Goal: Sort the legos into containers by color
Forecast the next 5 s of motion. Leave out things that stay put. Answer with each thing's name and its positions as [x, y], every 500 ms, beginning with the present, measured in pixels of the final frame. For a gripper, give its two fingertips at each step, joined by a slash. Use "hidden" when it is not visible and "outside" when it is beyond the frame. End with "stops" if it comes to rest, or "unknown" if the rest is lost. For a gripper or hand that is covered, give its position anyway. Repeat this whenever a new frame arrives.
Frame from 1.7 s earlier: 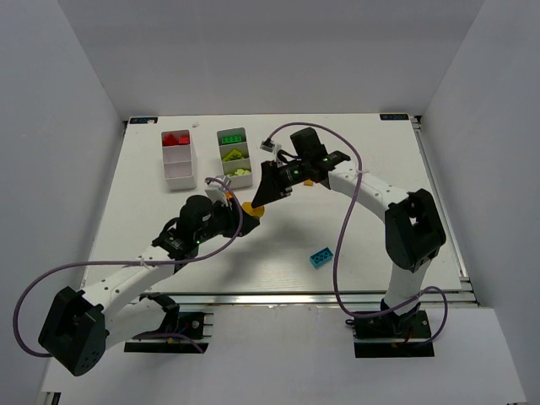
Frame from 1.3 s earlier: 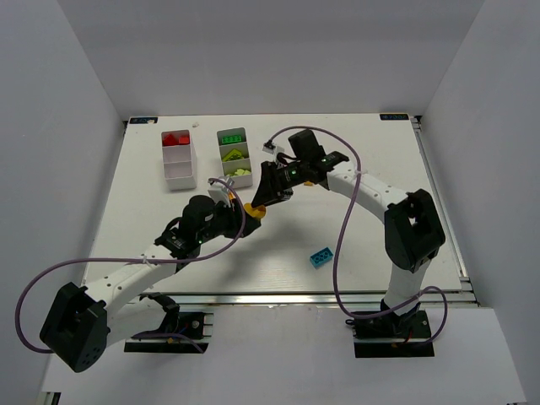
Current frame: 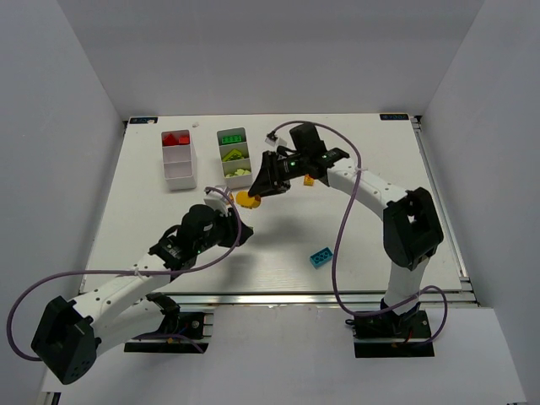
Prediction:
rounded yellow-orange lego: [248, 200] [251, 168] [279, 142] [284, 145] [285, 146] [286, 147] [284, 159] [276, 178] [263, 188] stops
robot's left gripper: [244, 229]/[252, 231] [236, 216]/[245, 215] [227, 170]/[237, 167] [228, 157]/[238, 154] [228, 156]/[239, 153] [225, 150]/[242, 145] [223, 148]/[239, 143] [235, 186]/[251, 179] [244, 183]/[257, 186] [248, 187]/[257, 192] [252, 186]/[255, 189]
robot's right gripper: [249, 194]/[254, 195] [253, 164]/[258, 162] [283, 139]/[288, 137] [287, 144]/[293, 142] [288, 144]/[294, 142] [289, 146]/[295, 144] [288, 154]/[292, 149] [279, 180]/[279, 171] [267, 184]/[266, 178] stops

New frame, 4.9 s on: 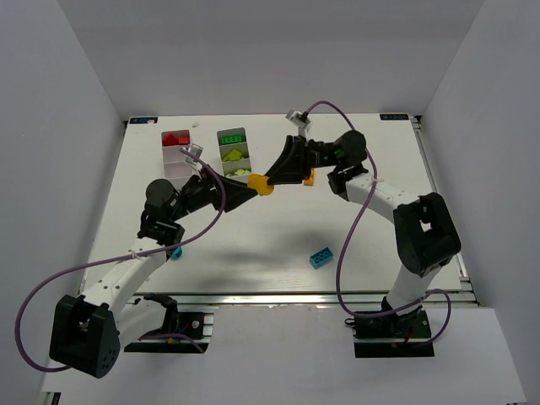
rounded yellow-orange lego: [261, 184] [260, 186] [241, 181] [200, 175] [173, 173] [177, 177] [177, 178] [175, 172] [173, 154] stops
robot's left gripper: [251, 186]/[257, 191] [253, 187]/[255, 189] [221, 171]/[226, 170] [174, 169]/[182, 164] [166, 176]/[175, 172] [171, 177]/[181, 174] [171, 178]/[181, 174] [170, 173]/[180, 170] [164, 145]/[173, 141] [167, 150]/[176, 147] [166, 154]/[178, 150]
robot's right gripper: [265, 181]/[262, 177] [265, 182]/[262, 179] [264, 171]/[267, 158] [290, 165]/[290, 164] [291, 171]/[291, 171] stops

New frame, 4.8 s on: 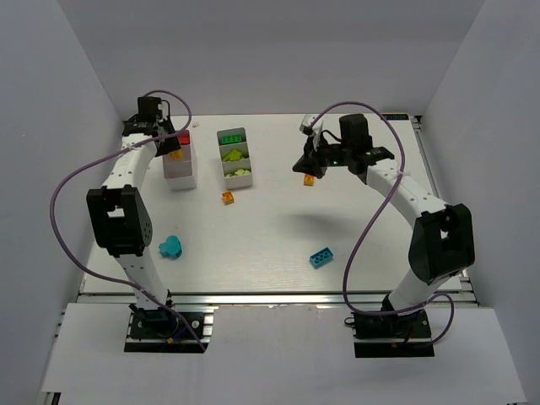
robot's left gripper: [168, 151]/[177, 148] [158, 156]/[182, 148] [153, 154]/[177, 144] [169, 158]/[183, 154] [167, 153]/[183, 149] [167, 156]/[181, 153] [169, 158]/[181, 156] [172, 154]/[181, 153] [180, 148]/[189, 151] [176, 146]/[183, 154] [177, 148]/[182, 157]

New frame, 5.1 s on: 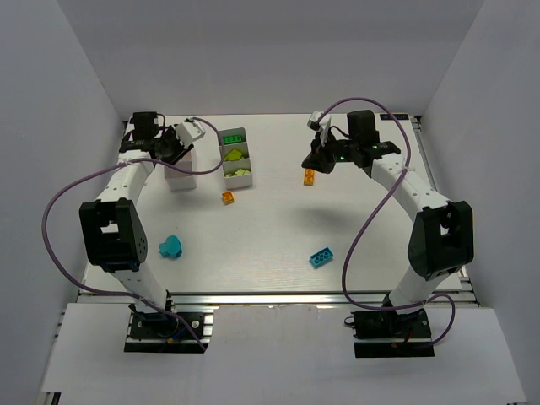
long orange lego brick: [309, 175] [309, 175] [309, 175] [309, 175] [309, 175] [309, 175] [306, 175] [283, 172] [257, 190] [228, 176] [197, 158]
robot's left gripper: [176, 148]/[182, 156] [176, 148]/[182, 157] [175, 149]/[181, 157] [168, 140]/[184, 160] [154, 135]/[171, 135] [172, 211]/[185, 199] [171, 217]/[183, 203] [191, 205]/[202, 191] [213, 196]/[220, 186] [183, 195]/[197, 180] [135, 214]/[153, 194]
robot's right gripper: [302, 165]/[302, 164] [304, 163]/[304, 162] [305, 161]/[306, 160] [305, 161]/[306, 160] [300, 153]/[310, 144] [302, 170]/[322, 167] [307, 176]/[315, 175] [274, 181]/[274, 173] [250, 207]/[247, 197] [220, 172]/[221, 162] [183, 164]/[186, 154]

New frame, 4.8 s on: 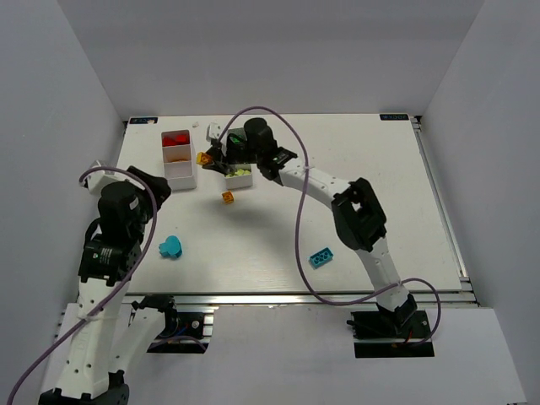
long orange lego brick: [205, 159] [180, 155] [192, 177] [210, 176] [219, 175] [221, 179] [222, 182] [219, 185] [188, 168] [175, 155] [178, 155]
robot's left gripper: [147, 196]/[164, 178] [134, 220]/[151, 200] [149, 214]/[167, 196] [191, 186]/[208, 177] [200, 182]/[214, 175] [206, 183]/[218, 176] [211, 186]/[222, 179] [213, 185]/[218, 182] [172, 160]/[179, 157] [168, 148]/[175, 145] [171, 150]/[178, 147]
robot's right gripper: [202, 166]/[203, 156] [175, 160]/[179, 150] [188, 183]/[188, 173] [207, 181]/[204, 169] [217, 184]/[215, 173] [219, 190]/[217, 179] [217, 190]/[215, 179] [219, 197]/[216, 170] [257, 167]/[257, 167] [267, 175]/[267, 175] [268, 175]/[268, 175]

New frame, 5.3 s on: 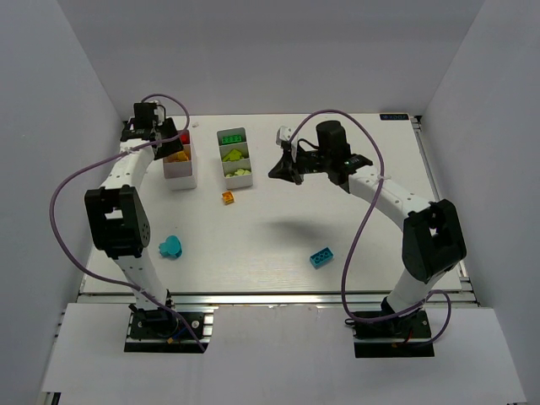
small square orange lego brick: [228, 197] [228, 197] [228, 197] hidden hidden hidden hidden hidden [176, 157] [173, 157] [171, 157]
robot's left gripper: [168, 153]/[182, 148] [187, 155]/[198, 150] [223, 203]/[241, 196] [222, 205]/[239, 199] [224, 196]/[239, 191] [223, 197]/[232, 195] [201, 173]/[210, 168] [165, 155]/[173, 149] [166, 158]/[174, 153] [164, 155]/[173, 150] [161, 230]/[179, 211]
robot's right gripper: [268, 175]/[268, 175] [272, 186]/[278, 164] [299, 183]/[303, 176] [299, 183]/[304, 174] [300, 181]/[306, 173] [300, 181]/[306, 173] [302, 179]/[303, 176] [302, 178]/[302, 177] [302, 178]/[302, 177] [301, 182]/[304, 177] [302, 205]/[305, 183]

